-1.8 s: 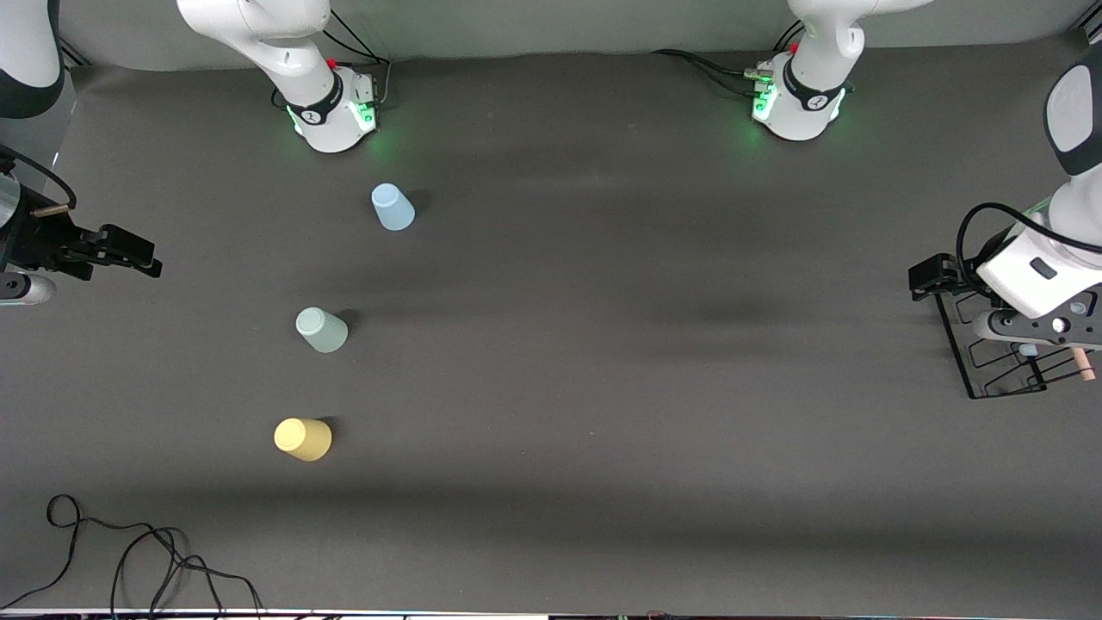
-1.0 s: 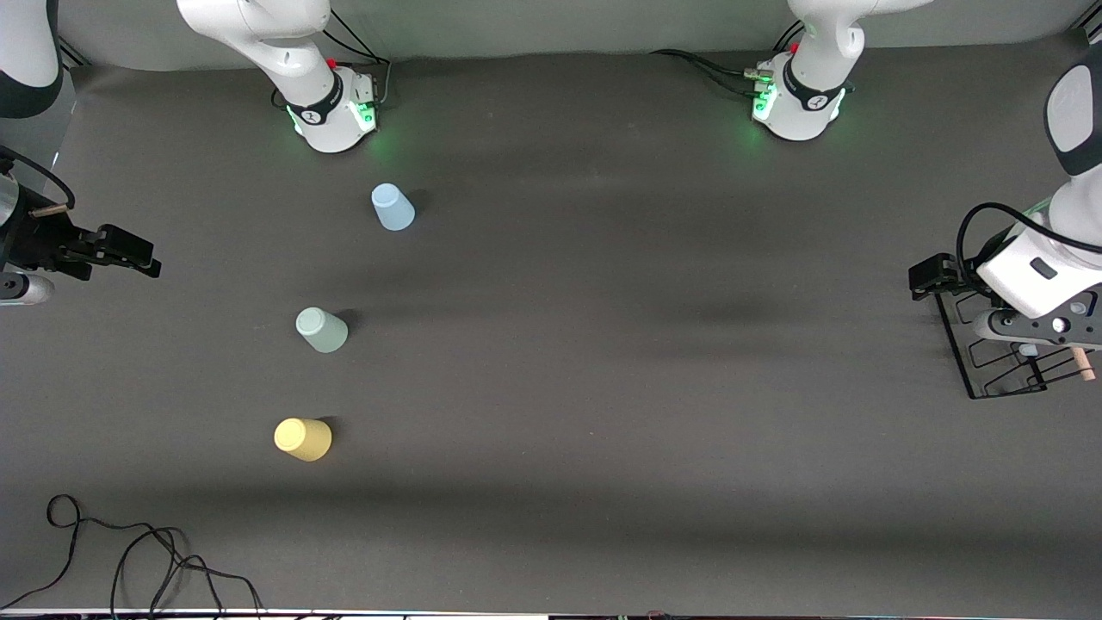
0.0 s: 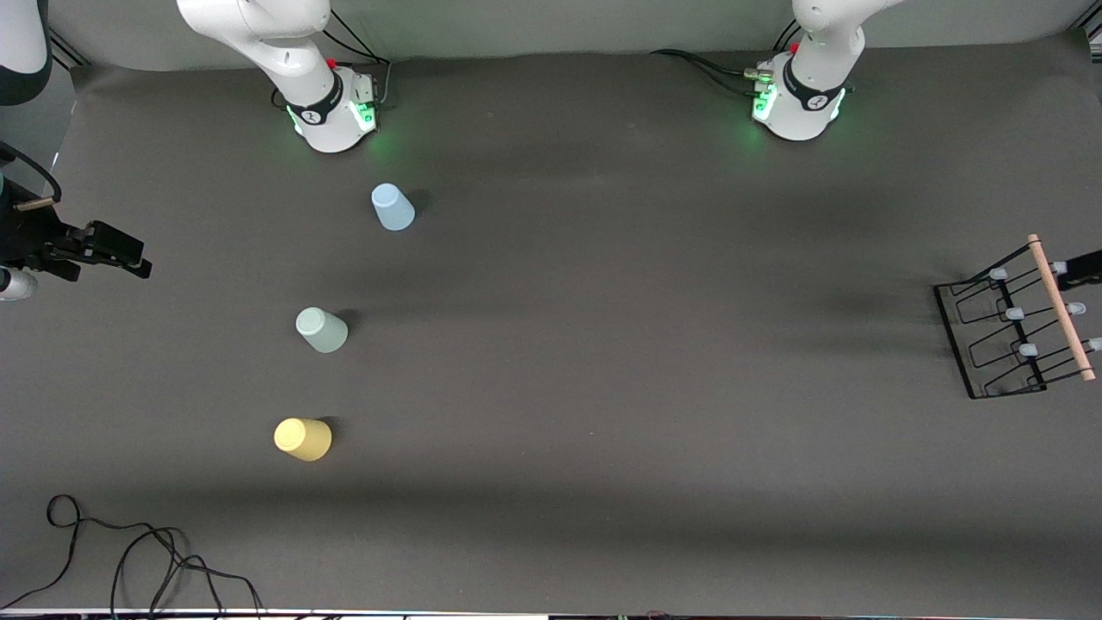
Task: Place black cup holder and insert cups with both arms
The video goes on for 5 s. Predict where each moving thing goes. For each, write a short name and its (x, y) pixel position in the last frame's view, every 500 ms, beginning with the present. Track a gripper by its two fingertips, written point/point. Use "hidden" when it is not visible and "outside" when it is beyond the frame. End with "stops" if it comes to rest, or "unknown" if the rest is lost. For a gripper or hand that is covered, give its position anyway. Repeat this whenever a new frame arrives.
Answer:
black wire cup holder with wooden handle: (1016, 325) (1016, 325) (1016, 325) (1015, 322) (951, 312) (806, 310) (644, 300) (568, 294) (504, 289) stops
robot's left gripper: (1058, 284)/outside (1069, 312)/outside (1037, 322)/(1074, 325) (1043, 319)/(1052, 319) (994, 309)/(1005, 310) (824, 307)/(834, 306) (641, 287)/(651, 286) (522, 272)/(531, 270) (486, 276)/(504, 272) (521, 289)/(575, 276) (510, 284)/(561, 277)
robot's right gripper: (80, 275)/(146, 272) (79, 275)/(145, 272) (81, 272)/(146, 270) (97, 273)/(163, 268) (93, 271)/(159, 267) (88, 272)/(154, 269) (87, 272)/(153, 270) (88, 272)/(154, 270) (95, 273)/(160, 271) (151, 255)/(212, 250) (229, 296)/(280, 291)

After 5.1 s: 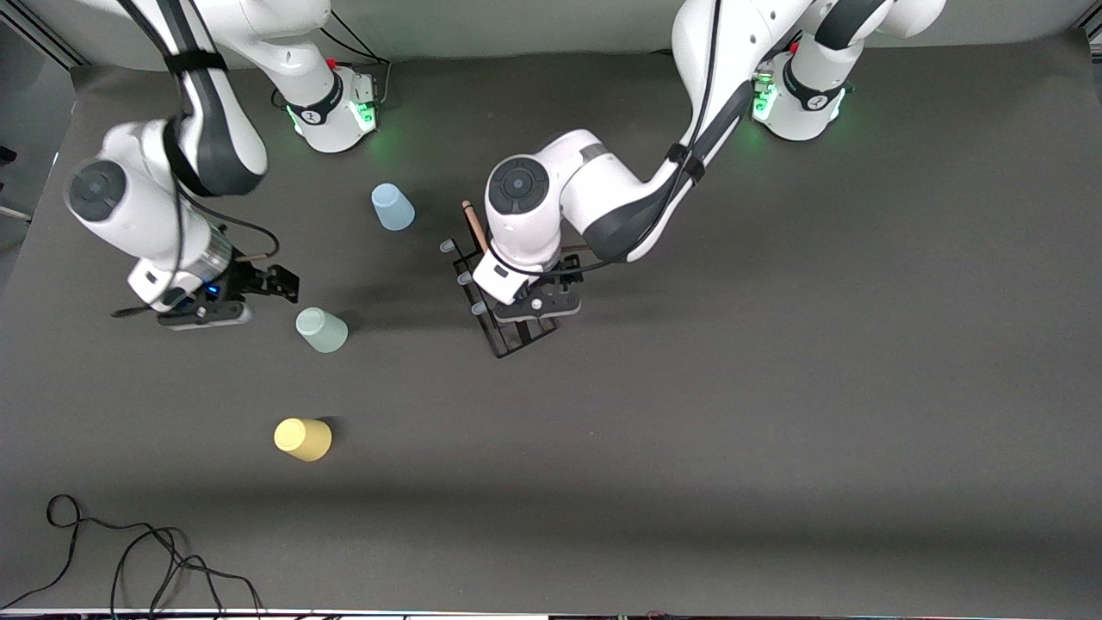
pale green cup: (322, 329) (322, 329) (322, 329) (318, 330) (314, 332) (280, 289) (319, 247) (407, 221) (422, 237) (438, 252) (445, 253)
robot's left gripper: (512, 292)/(562, 286) (519, 298)/(569, 294) (509, 296)/(559, 291) (477, 277)/(527, 275) (565, 317)/(620, 307) (747, 284)/(818, 274) (928, 283)/(1007, 280) (911, 299)/(983, 297) (911, 283)/(983, 281) stops
robot's right gripper: (245, 304)/(294, 299) (270, 324)/(315, 319) (289, 325)/(333, 320) (300, 325)/(330, 321) (290, 328)/(321, 324) (232, 286)/(269, 282) (302, 224)/(338, 231) (396, 201)/(425, 218) (412, 222)/(438, 240) (422, 239)/(447, 257) (410, 229)/(448, 258)

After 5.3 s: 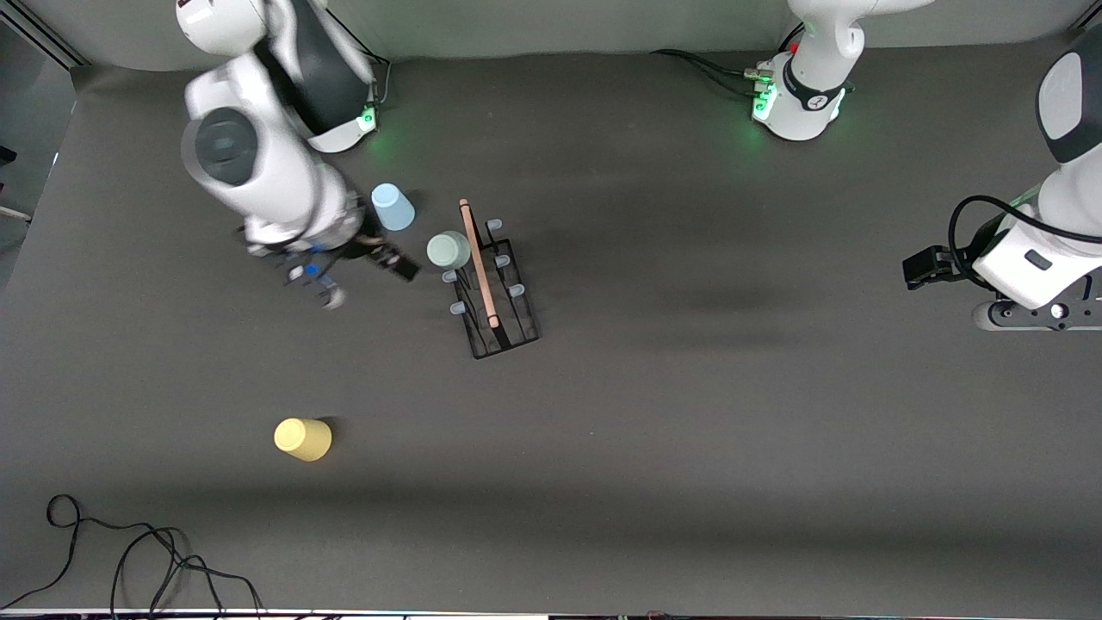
yellow cup: (303, 439) (303, 439) (300, 440) (297, 440) (292, 437) (273, 369) (363, 316) (444, 302) (459, 316) stops
robot's right gripper: (370, 242)/(413, 271) (229, 350)/(281, 356) (245, 426)/(295, 427) (275, 432)/(319, 432) (268, 432)/(301, 430) (232, 354)/(272, 356) (358, 287)/(392, 305) (433, 280)/(463, 300) (449, 297)/(476, 316) (440, 304)/(476, 331) (379, 260)/(427, 293)

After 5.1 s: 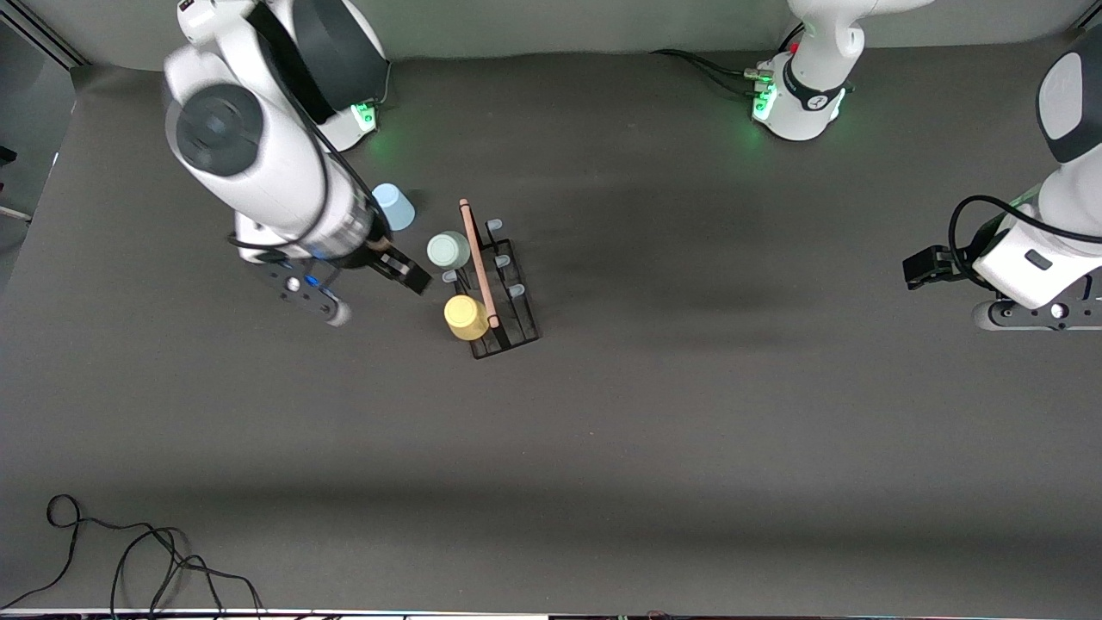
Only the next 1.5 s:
robot's right gripper: (369, 254)/(419, 286) (231, 256)/(292, 268) (111, 253)/(174, 250) (81, 257)/(149, 252)

